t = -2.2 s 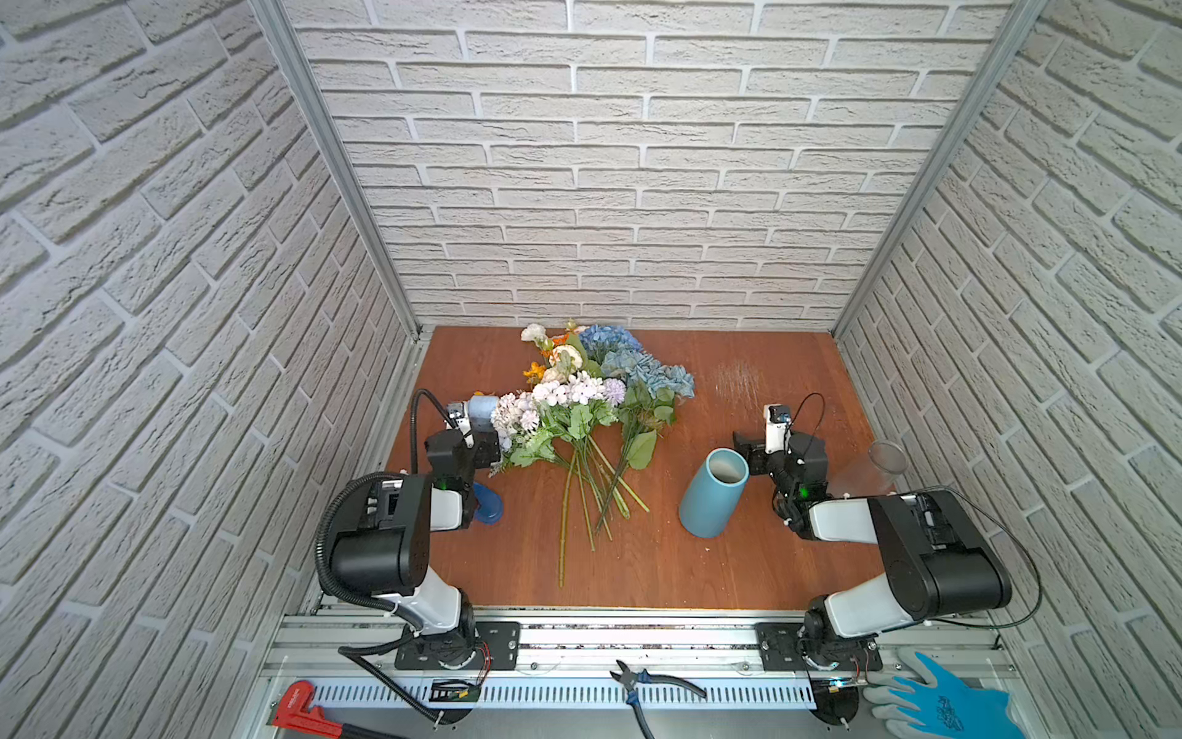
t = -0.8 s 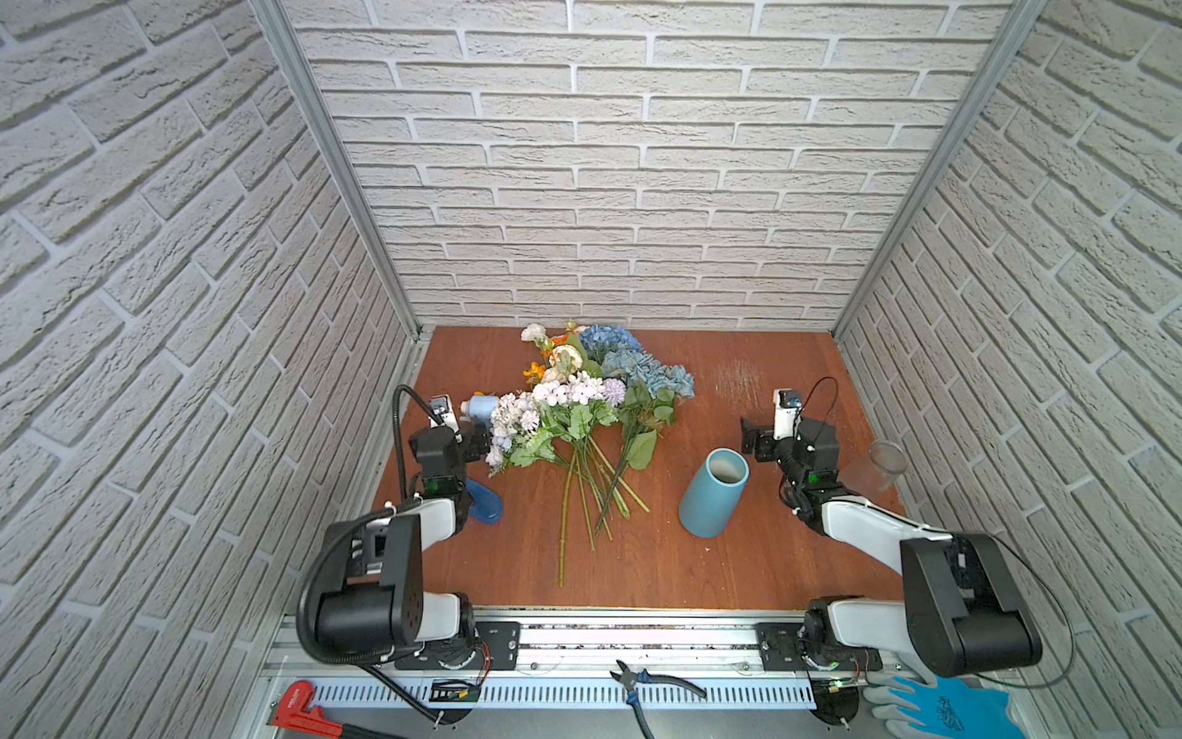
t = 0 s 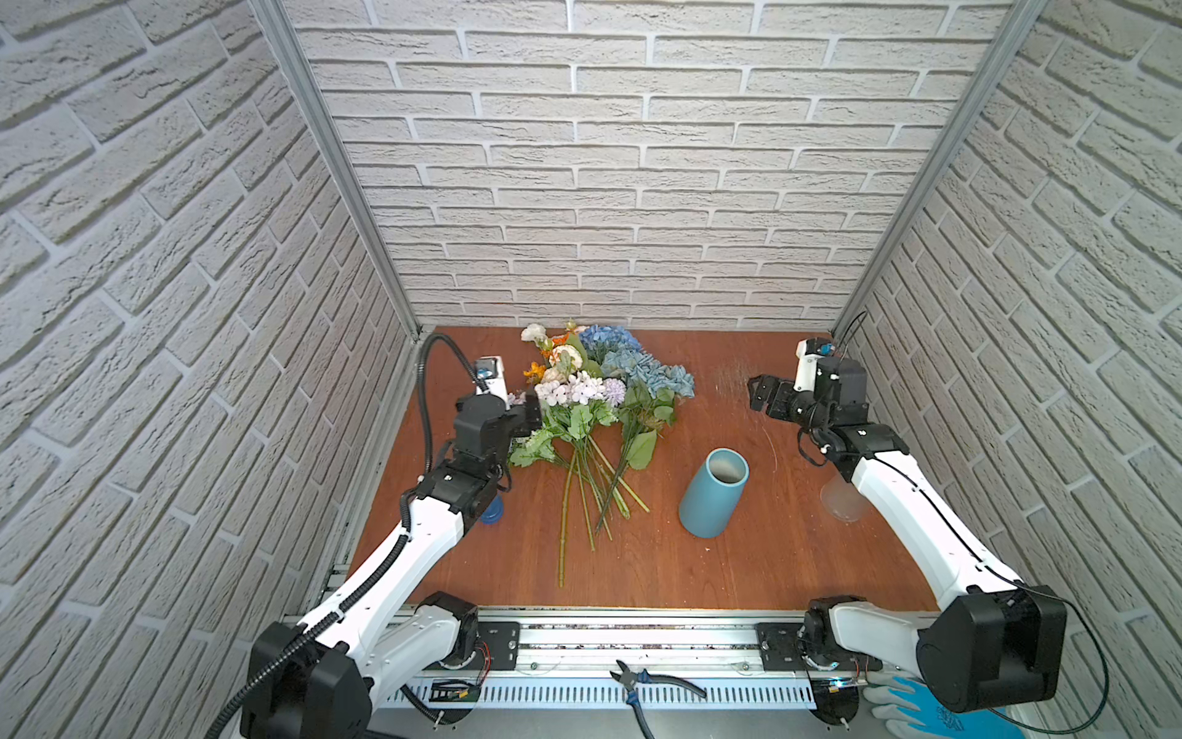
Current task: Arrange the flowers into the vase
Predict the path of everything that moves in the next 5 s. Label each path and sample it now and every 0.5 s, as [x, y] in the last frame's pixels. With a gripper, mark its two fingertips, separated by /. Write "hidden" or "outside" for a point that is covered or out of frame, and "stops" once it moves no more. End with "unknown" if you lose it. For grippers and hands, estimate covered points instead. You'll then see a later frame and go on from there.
dusty blue rose bouquet: [645, 401] [645, 401] [645, 401] [645, 401] [648, 403] [653, 387] [657, 330] [677, 282] [707, 265] [708, 269] [713, 274]
robot's left gripper: [486, 385]/[531, 383] [608, 422]/[634, 432] [630, 441]/[647, 447] [619, 455]/[631, 460] [620, 458]/[628, 461] [620, 453]/[623, 454] [626, 398]/[629, 400] [653, 351]/[655, 352] [683, 366]/[685, 368] stops
robot's right gripper: [749, 380]/[791, 390] [751, 389]/[792, 401] [753, 399]/[794, 410] [756, 400]/[798, 411] [757, 400]/[800, 411] [762, 402]/[806, 413] [756, 381]/[792, 388] [716, 361]/[731, 357] [681, 352]/[691, 346] [676, 353]/[682, 349] [676, 353]/[677, 352]

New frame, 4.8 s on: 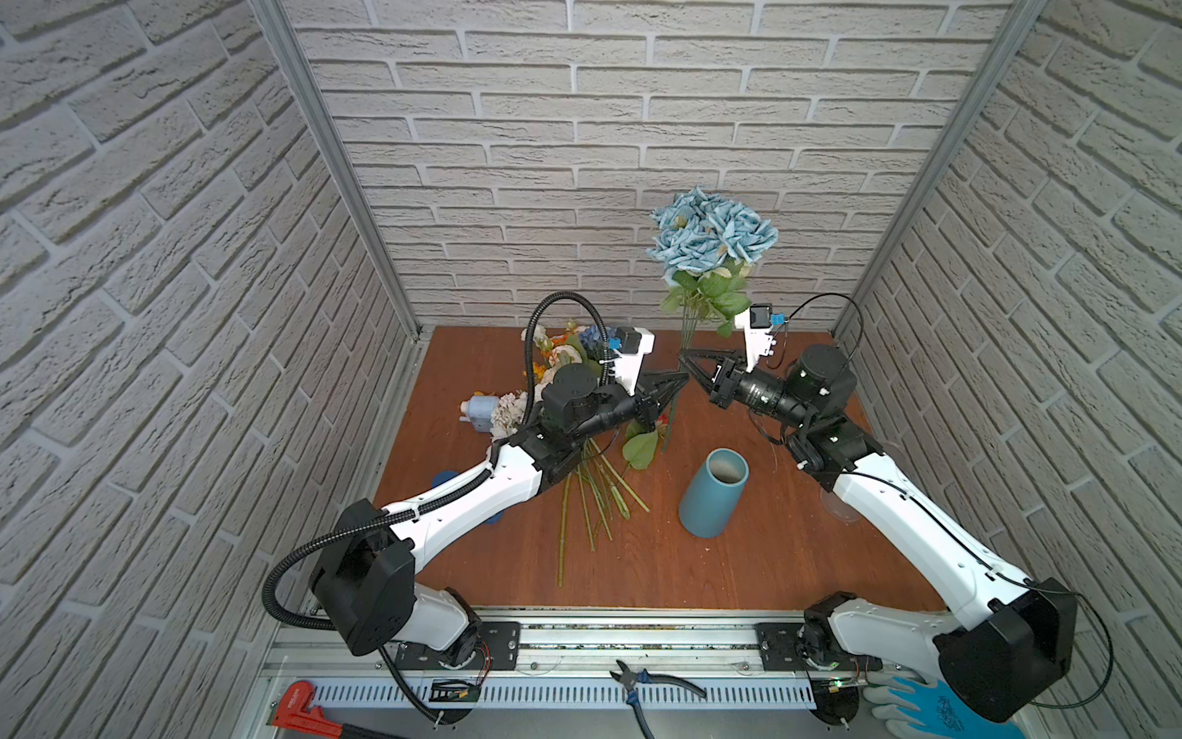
dusty blue rose bouquet: [709, 270] [718, 281] [790, 259] [778, 300] [758, 347] [755, 383] [754, 403] [754, 405] [744, 400] [721, 390] [711, 384]
robot's left gripper: [683, 372]/[685, 374] [657, 364]/[689, 390] [603, 390]/[639, 395] [604, 396]/[640, 398] [602, 395]/[638, 396] [600, 399]/[636, 398] [594, 398]/[630, 397] [593, 397]/[629, 397] [540, 388]/[579, 382] [585, 422]/[619, 418] [655, 426]/[685, 424]
robot's right gripper: [676, 353]/[677, 352] [685, 356]/[686, 356] [752, 341]/[753, 340] [737, 376]/[739, 375] [733, 420]/[734, 420] [729, 436]/[735, 434] [722, 459]/[748, 450] [713, 494]/[747, 484] [703, 515]/[733, 508] stops

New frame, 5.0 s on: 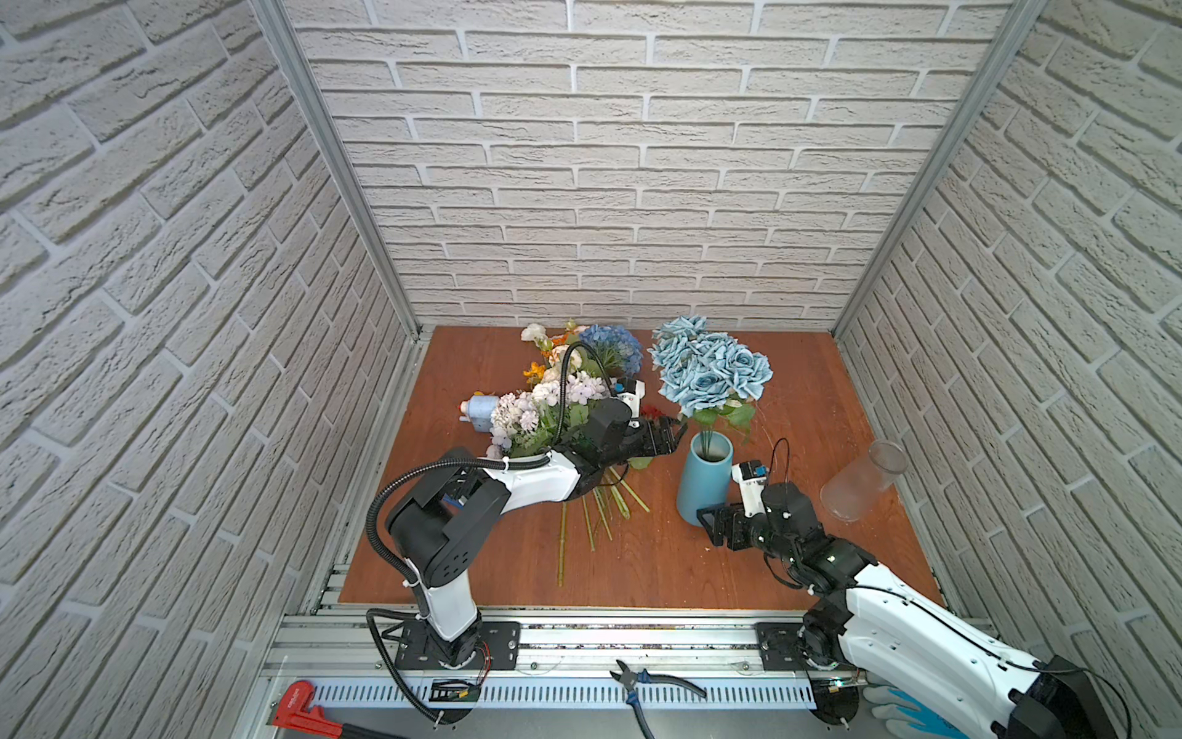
robot's right gripper: [697, 513]/[728, 508] [698, 510]/[730, 509] [699, 515]/[735, 512] [703, 511]/[738, 498] [694, 521]/[728, 509] [693, 508]/[728, 500] [696, 510]/[730, 504] [696, 530]/[729, 521] [705, 513]/[745, 499] [705, 487]/[749, 468] [694, 458]/[737, 442]

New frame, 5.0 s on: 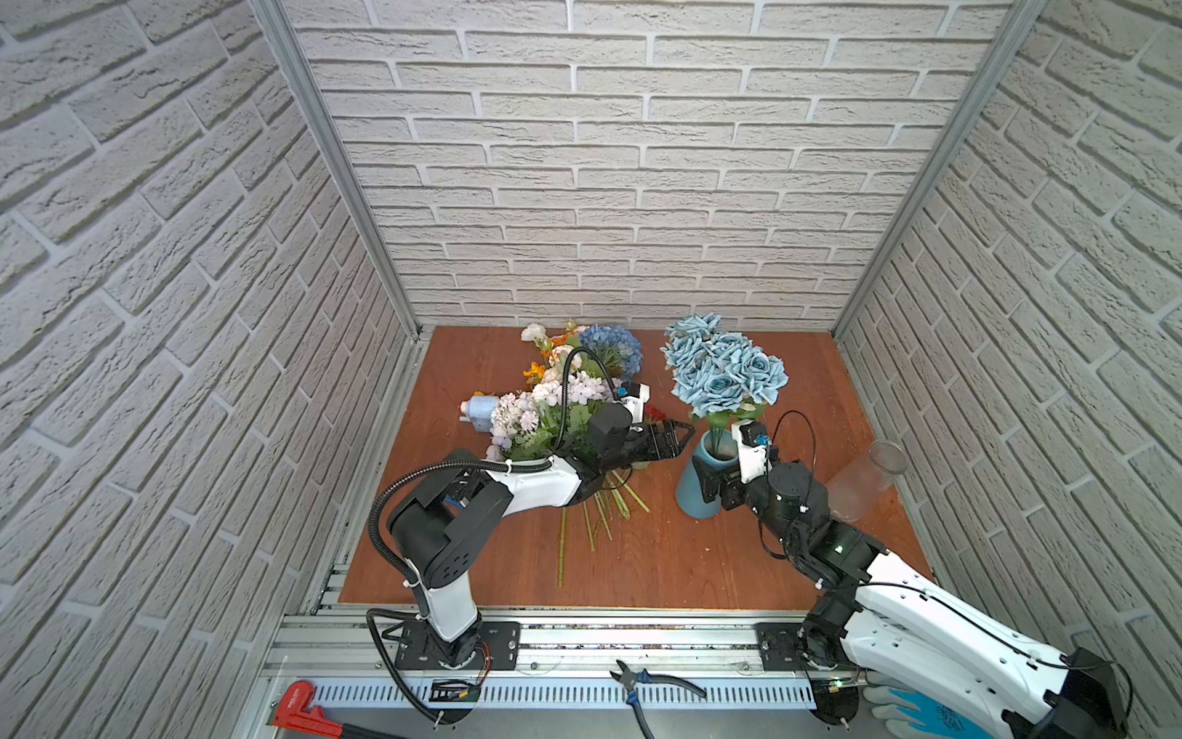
dusty blue rose bouquet: [726, 388] [727, 388] [722, 379] [709, 358] [704, 347] [711, 351] [720, 355] [724, 355] stops
teal ceramic vase: [709, 475] [709, 475] [708, 466] [706, 445] [702, 432] [702, 431] [709, 438] stops
robot's left gripper: [663, 430]/[691, 427] [662, 429]/[690, 426] [638, 424]/[666, 420] [607, 415]/[639, 411] [604, 422]/[637, 417] [605, 423]/[637, 419] [602, 423]/[636, 419] [585, 414]/[621, 411] [525, 405]/[563, 398] [495, 423]/[530, 406] [499, 433]/[531, 415]
robot's right gripper: [693, 457]/[736, 441] [696, 442]/[728, 431] [697, 439]/[730, 427] [691, 407]/[723, 396] [688, 391]/[720, 379] [688, 399]/[719, 387] [698, 412]/[730, 399] [707, 427]/[748, 412] [720, 461]/[757, 451] [637, 496]/[665, 481] [573, 473]/[594, 464]

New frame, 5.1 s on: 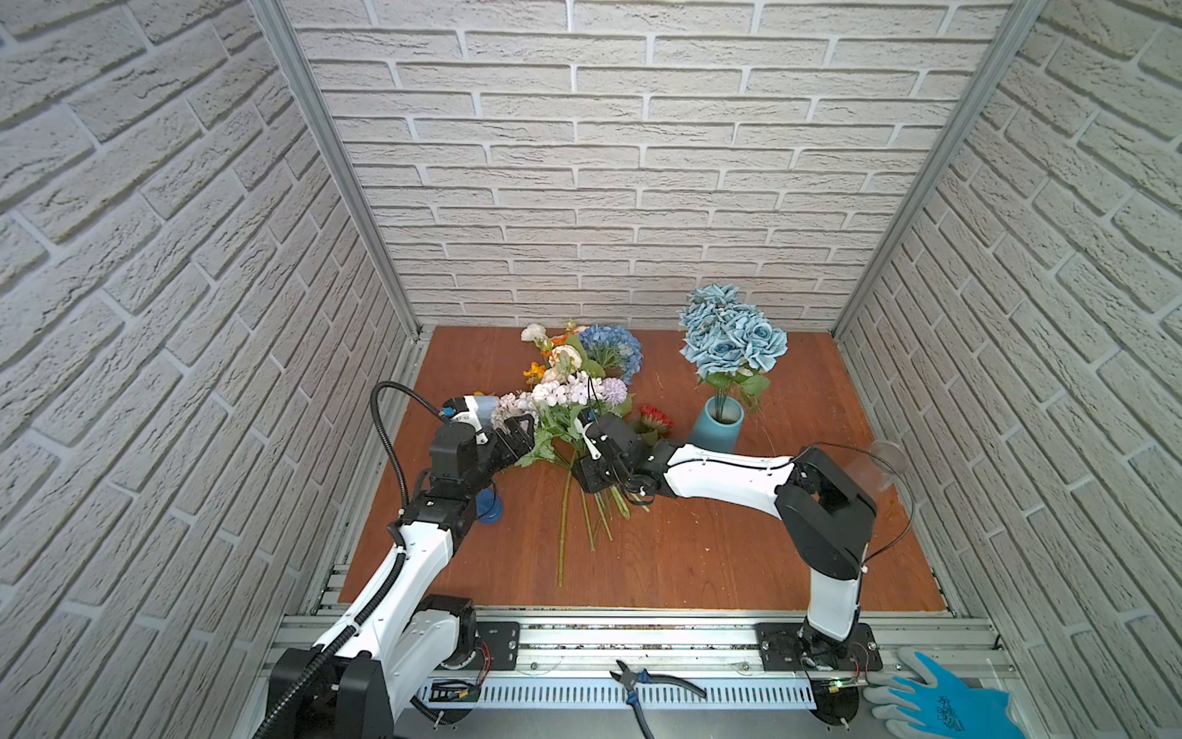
pale pink and lilac bouquet: [580, 410] [580, 410] [599, 381] [618, 352] [650, 338] [684, 344] [693, 352] [696, 369] [692, 383] [691, 389] [695, 394]
robot's left gripper: [498, 431]/[530, 414] [496, 431]/[529, 415] [496, 430]/[528, 414] [502, 425]/[533, 411] [561, 417]/[592, 416] [597, 414]/[626, 417] [615, 402]/[644, 405] [623, 399]/[651, 403] [627, 396]/[656, 401] [630, 398]/[659, 403] [648, 397]/[678, 406]
robot's right gripper: [571, 470]/[591, 461] [577, 452]/[585, 449] [580, 426]/[582, 425] [601, 395]/[602, 394] [658, 383]/[659, 381] [692, 373]/[693, 371] [694, 384]/[696, 382] [710, 400]/[711, 398] [710, 410]/[719, 404] [720, 417]/[732, 410] [737, 419]/[751, 413]

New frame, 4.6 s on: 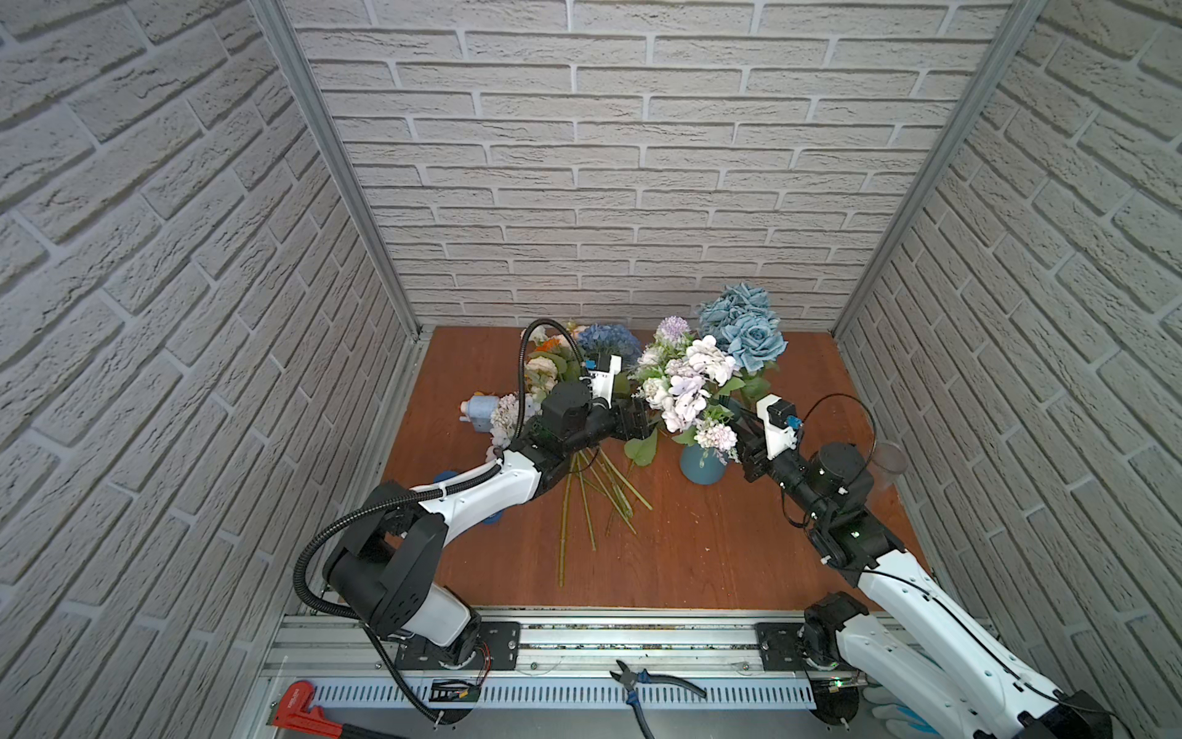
pale pink and lilac bouquet: [691, 390] [697, 395] [702, 400] [704, 403] [704, 403] [704, 403] [706, 401] [708, 399] [710, 397] stops
orange flower with leafy stem: [585, 394] [585, 394] [585, 394] [585, 394] [585, 394] [585, 394] [585, 394] [585, 394] [585, 393] [580, 388] [570, 369]
robot's left gripper: [635, 395]/[665, 402] [646, 398]/[677, 408] [631, 411]/[663, 419] [555, 407]/[592, 406] [491, 428]/[526, 413] [486, 439]/[519, 421] [497, 436]/[528, 420] [499, 435]/[530, 420] [499, 435]/[530, 420] [499, 435]/[530, 420] [512, 433]/[542, 420]
robot's right gripper: [724, 418]/[737, 411] [743, 418]/[757, 413] [791, 410]/[808, 409] [753, 379]/[769, 375] [616, 394]/[631, 382] [559, 431]/[572, 423] [566, 403]/[575, 398] [564, 394]/[574, 389] [570, 403]/[575, 401] [580, 404]/[581, 403] [574, 387]/[575, 386]

